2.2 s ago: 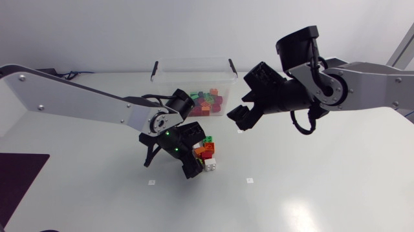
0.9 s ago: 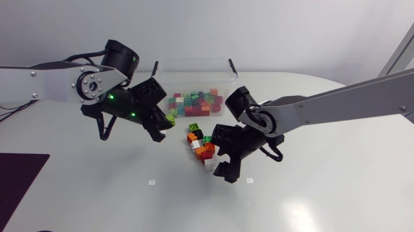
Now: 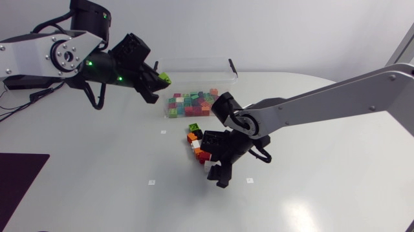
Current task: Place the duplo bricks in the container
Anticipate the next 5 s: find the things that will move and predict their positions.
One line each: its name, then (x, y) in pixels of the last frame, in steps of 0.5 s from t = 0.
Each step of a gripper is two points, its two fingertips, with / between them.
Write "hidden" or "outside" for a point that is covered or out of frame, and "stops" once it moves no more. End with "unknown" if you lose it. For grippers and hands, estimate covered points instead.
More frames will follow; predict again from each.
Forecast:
lime green duplo brick: (164, 79) (175, 59) (186, 91) (195, 102) (200, 101) (200, 101) (200, 101) (198, 103) stops
white duplo brick: (210, 166) (209, 169) (218, 147) (221, 112) (217, 83) (211, 73) (204, 64) (215, 95) (217, 102) stops
orange duplo brick: (192, 137) (192, 137) (192, 137) (192, 137) (192, 137) (192, 137) (192, 137) (192, 137) (192, 137) (192, 136) (189, 128)
white duplo brick: (196, 145) (196, 145) (196, 145) (196, 145) (196, 145) (196, 145) (196, 145) (196, 145) (198, 144) (200, 141) (202, 139)
robot's left gripper: (165, 83)/(169, 88) (176, 63)/(180, 67) (183, 60)/(190, 66) (174, 56)/(190, 70) (166, 69)/(181, 90) (173, 100)/(184, 121) (176, 111)/(185, 132) (182, 122)/(191, 143) (185, 131)/(192, 152) (189, 129)/(197, 149) (191, 128)/(197, 142)
robot's right gripper: (209, 183)/(212, 166) (210, 177)/(211, 171) (217, 156)/(219, 150) (222, 124)/(225, 119) (217, 88)/(221, 84) (208, 73)/(212, 70) (202, 68)/(206, 64) (201, 71)/(217, 58) (215, 82)/(235, 65) (218, 111)/(236, 93) (215, 124)/(232, 104)

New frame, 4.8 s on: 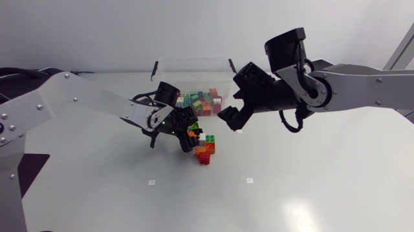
orange duplo brick: (192, 135) (185, 116) (177, 97) (170, 77) (171, 57) (169, 56) (175, 72) (181, 88) (188, 100) stops
robot's left gripper: (191, 126)/(198, 145) (188, 134)/(191, 142) (178, 114)/(181, 123) (176, 77)/(181, 85) (174, 53)/(180, 60) (173, 52)/(179, 59) (176, 49)/(182, 55) (177, 54)/(183, 60) (164, 32)/(181, 48) (149, 47)/(167, 65) (145, 60)/(163, 80)
robot's right gripper: (217, 119)/(234, 100) (215, 139)/(229, 120) (212, 147)/(225, 131) (207, 148)/(221, 133) (206, 150)/(221, 136) (203, 152)/(218, 138) (201, 149)/(216, 135) (201, 148)/(216, 134) (201, 143)/(217, 131) (202, 152)/(218, 139) (205, 155)/(217, 144)

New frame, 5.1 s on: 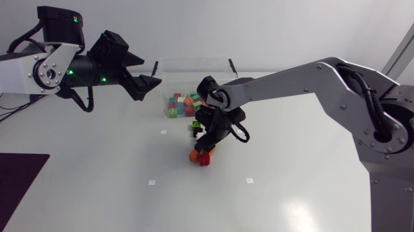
orange duplo brick: (210, 150) (218, 129) (219, 96) (213, 71) (209, 86) (211, 100) stops
orange duplo brick: (195, 155) (195, 155) (195, 155) (195, 155) (195, 155) (195, 155) (195, 155) (181, 159) (146, 167) (111, 175) (81, 182)
robot's left gripper: (145, 64)/(163, 85) (155, 87)/(168, 110) (176, 124)/(184, 149) (182, 136)/(189, 160) (184, 136)/(190, 160) (183, 128)/(191, 152) (185, 139)/(192, 163) (191, 151)/(196, 175) (195, 149)/(200, 165) (193, 147)/(195, 153) (174, 123)/(182, 140)
robot's right gripper: (206, 154)/(215, 146) (216, 144)/(220, 140) (216, 96)/(220, 93) (213, 74)/(217, 72) (205, 71)/(222, 63) (204, 68)/(223, 60) (214, 60)/(237, 49) (221, 96)/(242, 84) (218, 131)/(236, 116) (212, 164)/(221, 143) (207, 174)/(215, 152)

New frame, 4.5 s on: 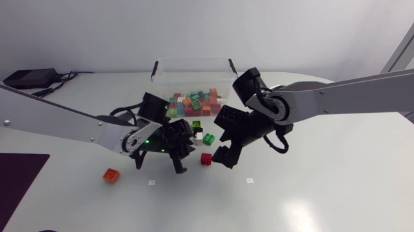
orange duplo brick: (111, 175) (81, 182) (62, 186) (62, 186) (62, 186) (62, 186) (62, 186) (66, 178) (74, 159) (102, 107) (143, 79)
red duplo brick: (206, 159) (206, 159) (206, 159) (204, 163) (205, 164) (211, 153) (220, 140) (226, 119) (227, 84) (218, 61) (215, 56)
robot's left gripper: (193, 147)/(195, 153) (174, 123)/(182, 140) (130, 107)/(144, 127) (96, 128)/(113, 144) (57, 144)/(76, 160) (41, 167)/(57, 186) (57, 175)/(68, 196) (65, 183)/(70, 193) (75, 160)/(79, 168) (104, 109)/(109, 117) (145, 80)/(150, 86)
robot's right gripper: (212, 164)/(221, 143) (207, 174)/(215, 152) (203, 169)/(209, 148) (205, 178)/(207, 163) (208, 173)/(208, 167) (215, 168)/(215, 162) (223, 150)/(223, 143) (229, 139)/(230, 132) (227, 95)/(230, 89) (217, 69)/(220, 65) (215, 62)/(219, 58)

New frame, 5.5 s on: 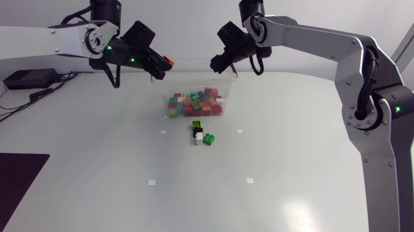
orange duplo brick: (167, 62) (180, 57) (174, 85) (172, 97) (172, 97) (172, 97) (172, 97) (172, 97) (172, 97) (172, 97) hidden
green duplo brick: (209, 139) (209, 139) (209, 139) (209, 139) (209, 139) (209, 139) hidden hidden (221, 129) (226, 123) (227, 121)
robot's left gripper: (167, 64)/(172, 69) (179, 58)/(186, 64) (179, 55)/(194, 68) (165, 69)/(179, 90) (166, 106)/(173, 130) (175, 116)/(180, 141) (178, 122)/(182, 146) (189, 130)/(191, 154) (195, 129)/(196, 151) (200, 129)/(201, 150) (199, 135)/(200, 156)
robot's right gripper: (210, 70)/(222, 60) (213, 68)/(229, 54) (215, 113)/(228, 97) (212, 138)/(223, 121) (208, 147)/(217, 131) (205, 144)/(213, 131) (207, 145)/(211, 138) (214, 146)/(217, 139) (221, 135)/(224, 128) (224, 130)/(227, 122) (225, 130)/(229, 122)

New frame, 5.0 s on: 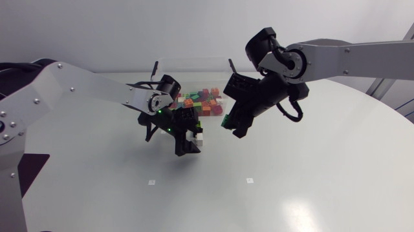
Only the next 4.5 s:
green duplo brick: (227, 121) (227, 117) (220, 87) (215, 69) (210, 62) (210, 100) (206, 101) (206, 101) (206, 101) hidden
white duplo brick: (199, 139) (200, 143) (200, 145) (194, 149) (186, 149) (181, 115) (182, 57) (181, 55) (180, 81) (179, 99)
robot's left gripper: (199, 135)/(200, 156) (201, 139)/(201, 160) (200, 143)/(200, 152) (197, 148)/(196, 155) (187, 148)/(186, 155) (181, 114)/(181, 122) (181, 57)/(184, 64) (181, 55)/(185, 60) (176, 53)/(189, 65) (159, 39)/(175, 56)
robot's right gripper: (225, 130)/(229, 122) (226, 125)/(229, 118) (217, 91)/(222, 85) (212, 73)/(217, 67) (208, 67)/(214, 63) (205, 71)/(218, 61) (216, 82)/(230, 70) (217, 115)/(229, 101) (211, 134)/(220, 120) (203, 139)/(211, 125)

